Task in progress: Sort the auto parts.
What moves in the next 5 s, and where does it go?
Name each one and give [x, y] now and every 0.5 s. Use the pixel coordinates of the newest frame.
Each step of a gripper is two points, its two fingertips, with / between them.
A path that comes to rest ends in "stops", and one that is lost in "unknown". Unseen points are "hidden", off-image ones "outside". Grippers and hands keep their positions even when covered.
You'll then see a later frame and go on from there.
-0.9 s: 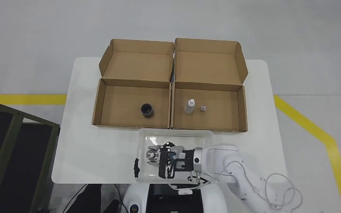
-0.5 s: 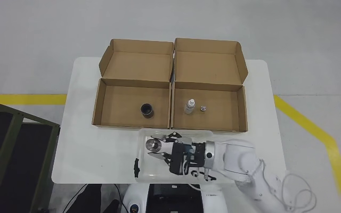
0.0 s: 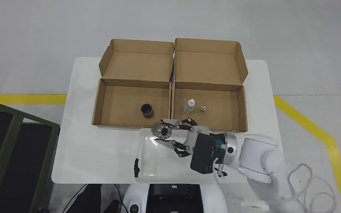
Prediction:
silver cylindrical metal part: [161, 131] [181, 120] [186, 121] [183, 124] [170, 118] [160, 115] hidden hidden hidden hidden hidden
robot's right gripper: [156, 138]/[160, 121] [175, 128]/[183, 108] [186, 129]/[195, 108] [177, 132]/[184, 113] [161, 125]/[167, 110] [153, 119]/[158, 107] [150, 115]/[155, 105] [150, 114]/[154, 105] [152, 114]/[156, 105] [152, 116]/[157, 105] [148, 113]/[154, 99]

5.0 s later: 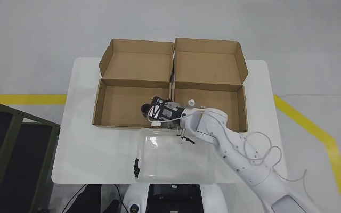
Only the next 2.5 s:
robot's right gripper: [148, 113]/[154, 99] [153, 115]/[161, 98] [178, 124]/[198, 92] [204, 130]/[230, 100] [229, 139]/[258, 113] [249, 141]/[280, 118]

